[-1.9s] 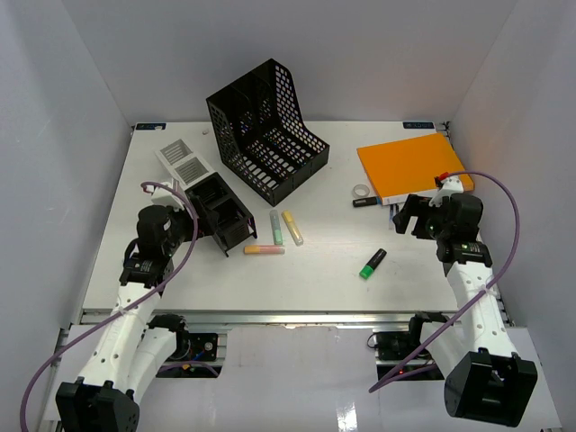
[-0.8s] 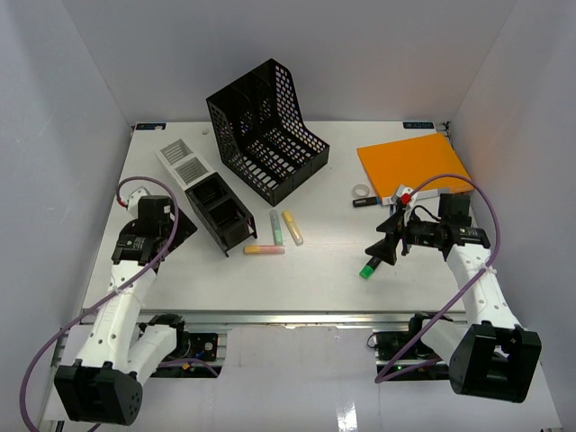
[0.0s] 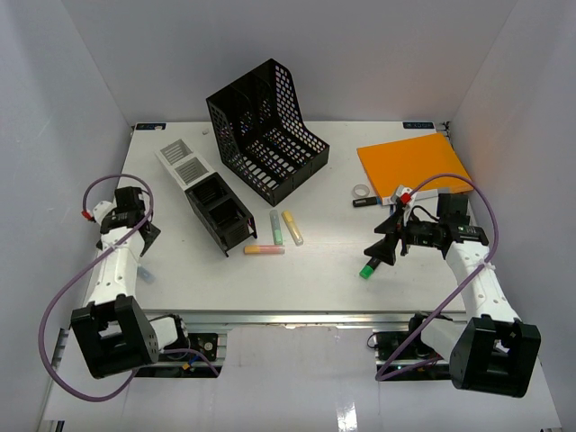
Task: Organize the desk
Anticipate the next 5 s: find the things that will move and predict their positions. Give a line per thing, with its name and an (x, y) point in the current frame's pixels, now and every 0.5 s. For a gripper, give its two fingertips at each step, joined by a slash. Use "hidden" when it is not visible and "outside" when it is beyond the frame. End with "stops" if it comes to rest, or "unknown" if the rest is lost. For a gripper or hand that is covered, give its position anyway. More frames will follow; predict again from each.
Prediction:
light blue highlighter: (141, 272) (141, 272) (142, 270) (146, 264) (157, 212) (170, 153) (174, 149) hidden hidden (172, 158) (172, 158)
robot's left gripper: (129, 263)/(145, 243) (127, 273)/(140, 255) (128, 269)/(137, 257) (133, 262)/(137, 255) (146, 205)/(151, 199) (154, 118)/(160, 114) (157, 122)/(164, 119) (160, 136)/(174, 132) (161, 131)/(186, 126) (205, 207)/(219, 199) (219, 224)/(227, 212)
robot's right gripper: (364, 250)/(374, 230) (365, 250)/(374, 230) (366, 251)/(374, 231) (367, 250)/(375, 231) (368, 249)/(376, 230) (368, 249)/(376, 230) (368, 250)/(376, 231) (368, 251)/(376, 232) (337, 251)/(349, 230) (292, 227)/(310, 212) (291, 235)/(304, 224)

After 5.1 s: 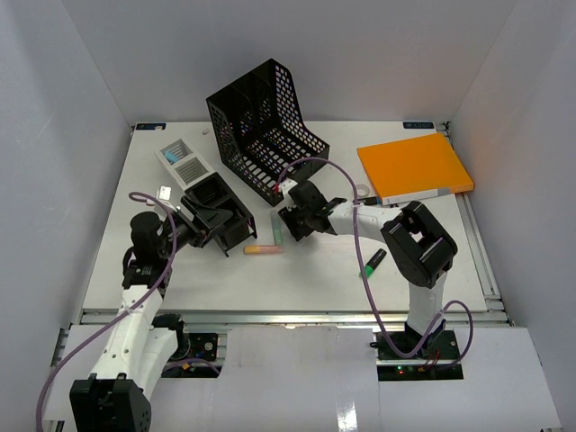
yellow highlighter: hidden (305, 226) (310, 214) (295, 213) (258, 192) (192, 150) (169, 141) (171, 152) stops
pale green highlighter: (276, 228) (276, 228) (276, 228) (276, 228) (276, 228) (276, 228) (276, 228) (276, 228) (286, 228) (298, 229) (311, 230)
robot's left gripper: (224, 225)/(231, 212) (246, 231)/(255, 219) (283, 215)/(295, 204) (301, 203)/(307, 199) (287, 194)/(291, 191) (172, 132)/(177, 128) (158, 131)/(162, 128) (157, 138)/(170, 130) (151, 144)/(175, 132) (185, 196)/(202, 184) (234, 221)/(246, 211)
robot's right gripper: (293, 233)/(303, 225) (310, 231)/(315, 227) (308, 221)/(311, 216) (305, 222)/(308, 217) (299, 227)/(307, 207) (319, 230)/(324, 207) (323, 235)/(327, 212) (307, 236)/(312, 215) (265, 233)/(283, 220) (277, 228)/(288, 221) (302, 230)/(306, 226)

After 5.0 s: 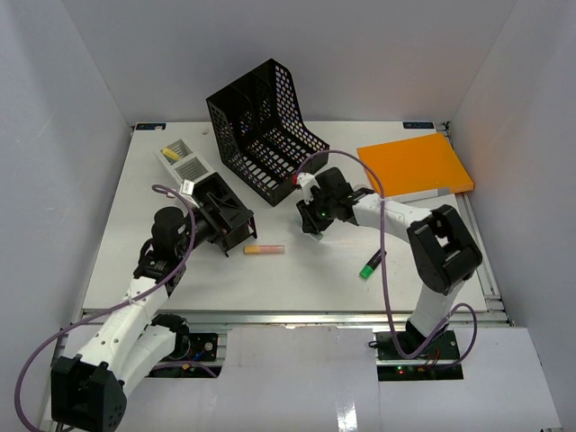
pale green highlighter: (311, 230) (298, 219) (295, 219) (243, 177) (176, 143) (172, 145) (170, 154) stops
robot's left gripper: (239, 222)/(251, 211) (273, 215)/(285, 204) (283, 203)/(285, 201) (225, 159)/(229, 157) (155, 125)/(158, 123) (157, 129)/(161, 127) (156, 145)/(177, 134) (160, 177)/(182, 168) (186, 222)/(202, 209) (189, 225)/(204, 212) (211, 249)/(220, 233)
robot's right gripper: (304, 230)/(308, 226) (294, 220)/(296, 214) (290, 220)/(292, 214) (300, 227)/(303, 200) (304, 239)/(303, 211) (302, 248)/(300, 222) (278, 277)/(274, 251) (277, 271)/(273, 244) (272, 258)/(259, 234) (272, 247)/(267, 239) (281, 259)/(279, 252)

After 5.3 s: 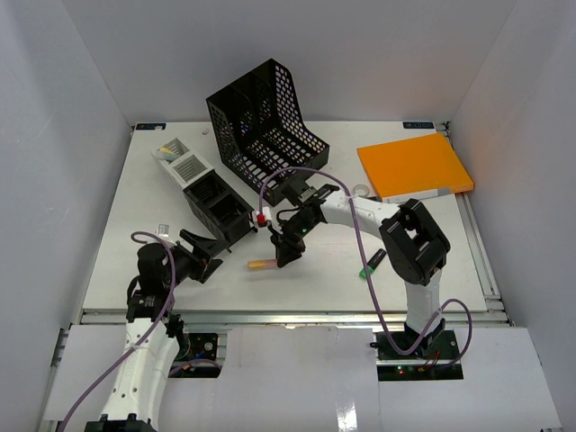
orange highlighter: (268, 264) (257, 250) (247, 232) (235, 202) (223, 173) (181, 146) (166, 143) (171, 148) hidden (172, 149) (172, 149)
black marker with green cap: (373, 264) (373, 264) (373, 264) (373, 264) (373, 264) (373, 264) (373, 264) (373, 264) (373, 264) (368, 264) (289, 200)
robot's left gripper: (222, 259)/(228, 242) (247, 258)/(253, 247) (245, 242)/(251, 231) (245, 236)/(248, 230) (230, 199)/(234, 195) (153, 127)/(158, 122) (155, 134)/(161, 130) (155, 139)/(175, 127) (163, 146)/(186, 136) (183, 193)/(201, 182) (177, 200)/(194, 185)
robot's right gripper: (278, 265)/(276, 259) (259, 246)/(258, 240) (259, 247)/(259, 242) (260, 247)/(260, 241) (268, 250)/(266, 231) (319, 237)/(320, 216) (330, 237)/(332, 218) (363, 262)/(356, 234) (380, 275)/(364, 257) (370, 270)/(364, 263) (285, 198)/(282, 188)

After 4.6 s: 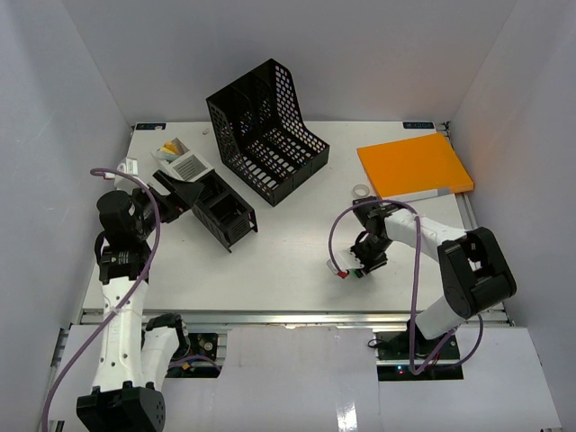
black marker with green cap: (367, 265) (269, 184) (205, 159) (191, 163) (196, 168) (190, 173) stops
black marker with blue cap: (370, 202) (370, 202) hidden (370, 202) (370, 202) (370, 202) (370, 202) (370, 202) (371, 205) (358, 215) (324, 214)
robot's left gripper: (183, 195)/(201, 184) (171, 201)/(189, 185) (149, 211)/(169, 193) (150, 217)/(171, 199) (169, 215)/(190, 202) (241, 207)/(254, 205) (307, 217)/(326, 220) (268, 228)/(287, 231) (261, 235)/(281, 236) (280, 234)/(297, 228) (282, 213)/(296, 201)
robot's right gripper: (366, 271)/(361, 264) (259, 182)/(257, 173) (193, 159)/(197, 152) (183, 161)/(188, 154) (178, 169)/(192, 145) (294, 146)/(305, 124) (376, 225)/(374, 201) (382, 212)/(375, 191) (373, 211)/(369, 199) (359, 221)/(357, 214) (324, 217)/(324, 210)

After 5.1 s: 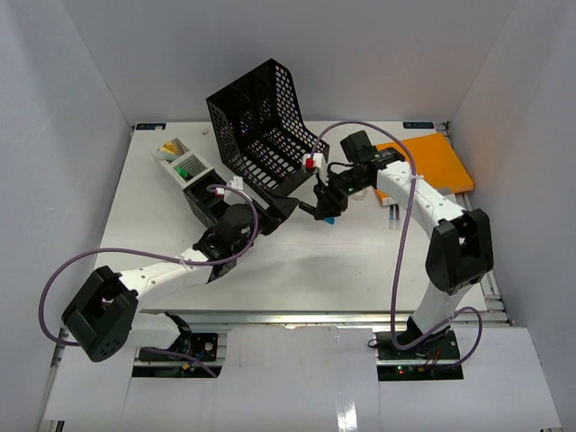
black marker with blue cap: (317, 213) (275, 199) (231, 183) (185, 163) (188, 168) hidden (187, 175) stops
blue pen: (392, 214) (392, 214) (392, 214) (392, 214) (392, 214) (392, 214) (392, 214) (391, 213) (385, 211) (358, 213) (327, 221)
dark purple pen: (397, 214) (397, 214) (397, 214) (397, 214) (397, 214) (397, 214) (397, 214) (397, 214) (397, 213) (371, 222) (347, 233)
clear tape roll: (358, 192) hidden hidden hidden hidden (358, 192) (358, 192) (358, 192) (358, 192) (348, 192) (333, 193)
robot's left gripper: (283, 212)/(297, 200) (284, 206)/(290, 202) (262, 194)/(264, 192) (162, 144)/(165, 143) (172, 156)/(185, 149) (173, 155)/(196, 147) (200, 203)/(219, 199) (208, 214)/(225, 210) (225, 226)/(237, 222) (255, 235)/(268, 231) (272, 233)/(286, 229)
robot's right gripper: (315, 217)/(317, 210) (290, 219)/(292, 212) (290, 224)/(295, 203) (313, 229)/(316, 205) (337, 212)/(348, 192) (387, 208)/(400, 206) (400, 206)/(407, 206) (395, 208)/(402, 208) (395, 211)/(397, 211) (358, 226)/(360, 225) (339, 233)/(340, 232)

